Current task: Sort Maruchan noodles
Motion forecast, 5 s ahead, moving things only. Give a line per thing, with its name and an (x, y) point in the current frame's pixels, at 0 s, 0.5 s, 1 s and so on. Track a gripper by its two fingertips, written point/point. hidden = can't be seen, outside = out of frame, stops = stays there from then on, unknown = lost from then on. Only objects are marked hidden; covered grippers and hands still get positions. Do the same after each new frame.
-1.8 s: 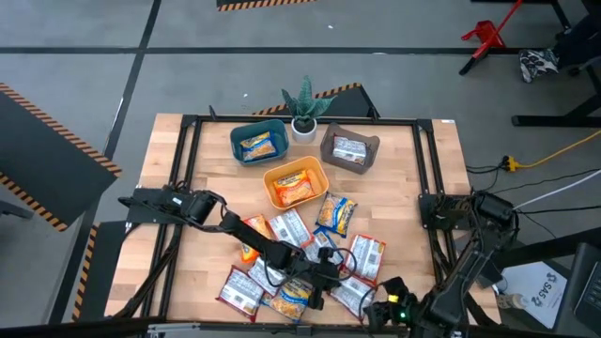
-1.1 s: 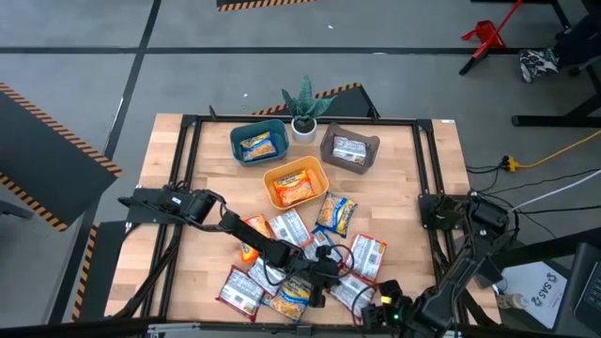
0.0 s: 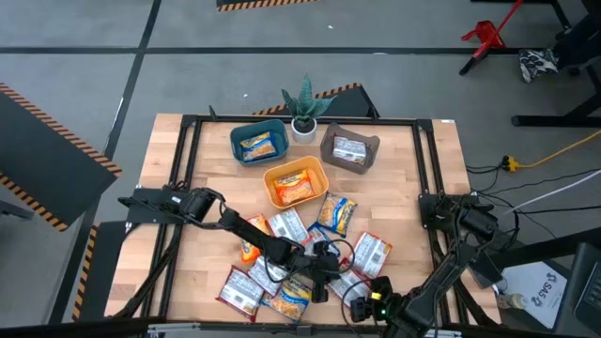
dark red noodle packet: (349, 285) (349, 284) (352, 278) (355, 276) (355, 275) (354, 274) (350, 270) (347, 266) (361, 222) (372, 144) (356, 134)
robot's left gripper: (333, 278)/(333, 278) (332, 279)/(332, 279) (334, 277)/(334, 277) (336, 271)/(336, 271) (337, 271)/(337, 271) (337, 271)/(337, 271) (337, 272)/(337, 272) (329, 269)/(329, 269) (313, 246)/(313, 246) (283, 227)/(283, 227) (269, 226)/(269, 226)
robot's right gripper: (349, 298)/(360, 296) (346, 291)/(356, 289) (348, 276)/(358, 267) (369, 278)/(380, 270) (367, 277)/(379, 274) (357, 281)/(369, 279) (345, 268)/(357, 267) (347, 265)/(352, 265) (359, 217)/(365, 216) (368, 142)/(375, 142) (349, 133)/(355, 133)

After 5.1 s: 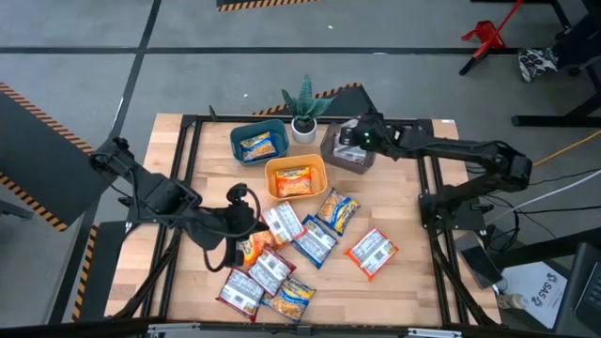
dark red noodle packet: (354, 134) (353, 138) (351, 141) (350, 143) stops
orange noodle packet with white label: (372, 253) (372, 253) (372, 253) (372, 253) (372, 253) (372, 253) (365, 257) (357, 260) stops
robot's left gripper: (269, 227)/(269, 227) (269, 223)/(269, 223) (270, 221)/(270, 221) (267, 220)/(267, 220) (267, 220)/(267, 220) (292, 252)/(292, 252) (314, 257)/(314, 257) (328, 269)/(328, 269) (347, 274)/(347, 274) (343, 261)/(343, 261) (339, 261)/(339, 261)
robot's right gripper: (347, 134)/(352, 135) (348, 141)/(353, 142) (345, 142)/(354, 144) (351, 139)/(362, 139) (361, 152)/(372, 149) (381, 211)/(392, 208) (371, 233)/(382, 232) (351, 231)/(360, 231) (355, 237)/(363, 236) (361, 243)/(369, 241) (365, 241)/(374, 239)

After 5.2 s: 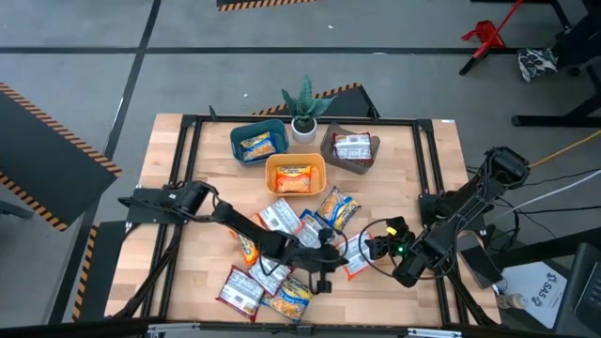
robot's left gripper: (350, 263)/(350, 263) (353, 251)/(353, 251) (344, 255)/(344, 255) (342, 258)/(342, 258) (352, 251)/(352, 251) (351, 249)/(351, 249) (347, 254)/(347, 254) (345, 253)/(345, 253) stops

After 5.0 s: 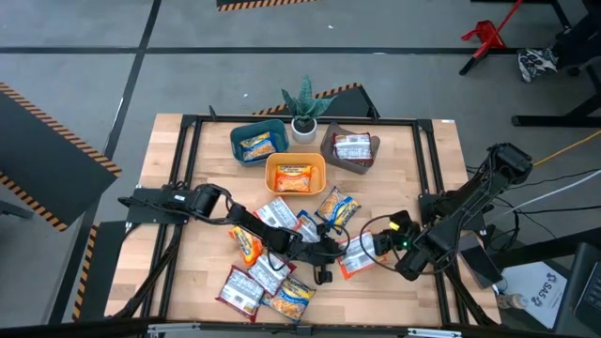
orange noodle packet with white label: (360, 254) (360, 254) (358, 256) (357, 256) (356, 257) (352, 254) (329, 226) (304, 184) (294, 169) stops
blue noodle packet with white label: (308, 235) (307, 234) (306, 234) (305, 234) (302, 234) (298, 234) stops
robot's left gripper: (341, 255)/(341, 255) (340, 255)/(340, 255) (339, 255)/(339, 255) (339, 254)/(339, 254) (340, 253)/(340, 253) (332, 244)/(332, 244) (283, 205)/(283, 205) (256, 194)/(256, 194) (254, 194)/(254, 194) stops
robot's right gripper: (373, 236)/(383, 232) (371, 238)/(380, 234) (364, 237)/(373, 235) (363, 249)/(370, 245) (359, 252)/(362, 251) (356, 249)/(358, 248) (321, 216)/(323, 214) (302, 163)/(305, 162) (297, 163)/(300, 163) (296, 164)/(302, 162) (304, 156)/(313, 151)

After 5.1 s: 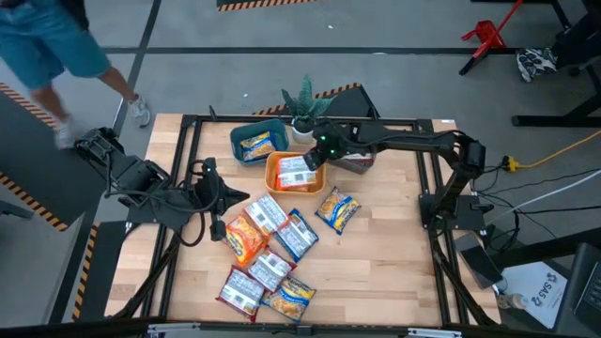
dark red noodle packet: (270, 269) (270, 269) (270, 269) (271, 270) (272, 271) (271, 269) (270, 267) (269, 263) (269, 249) (278, 226) (323, 168)
robot's left gripper: (249, 196)/(249, 196) (260, 216)/(260, 216) (259, 250)/(259, 250) (266, 260)/(266, 260) (268, 263)/(268, 263) (268, 262)/(268, 262) (268, 261)/(268, 261) (269, 257)/(269, 257) (268, 254)/(268, 254) (256, 232)/(256, 232) (249, 222)/(249, 222)
robot's right gripper: (311, 157)/(320, 151) (345, 208)/(354, 199) (307, 265)/(308, 249) (292, 276)/(289, 261) (291, 282)/(285, 269) (292, 278)/(285, 269) (285, 270)/(277, 261) (279, 269)/(273, 263) (273, 266)/(271, 261) (278, 235)/(277, 229) (324, 172)/(328, 166)

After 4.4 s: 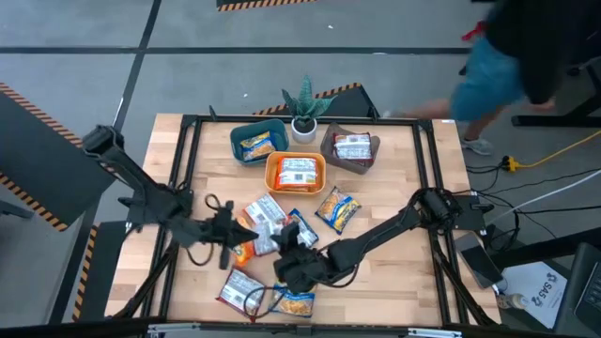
dark red noodle packet: (269, 238) (314, 179) (340, 140) (336, 130) (337, 133) (337, 136) (336, 140) stops
robot's left gripper: (259, 237)/(259, 237) (249, 222)/(249, 222) stops
robot's right gripper: (274, 243)/(273, 237) (314, 184)/(317, 178) (340, 143)/(347, 140) (330, 132)/(336, 132) (332, 135)/(338, 136) (332, 137)/(337, 138) (323, 134)/(335, 137) (332, 130)/(345, 127) (333, 142)/(334, 141) (332, 134)/(333, 134) (333, 129)/(333, 129)

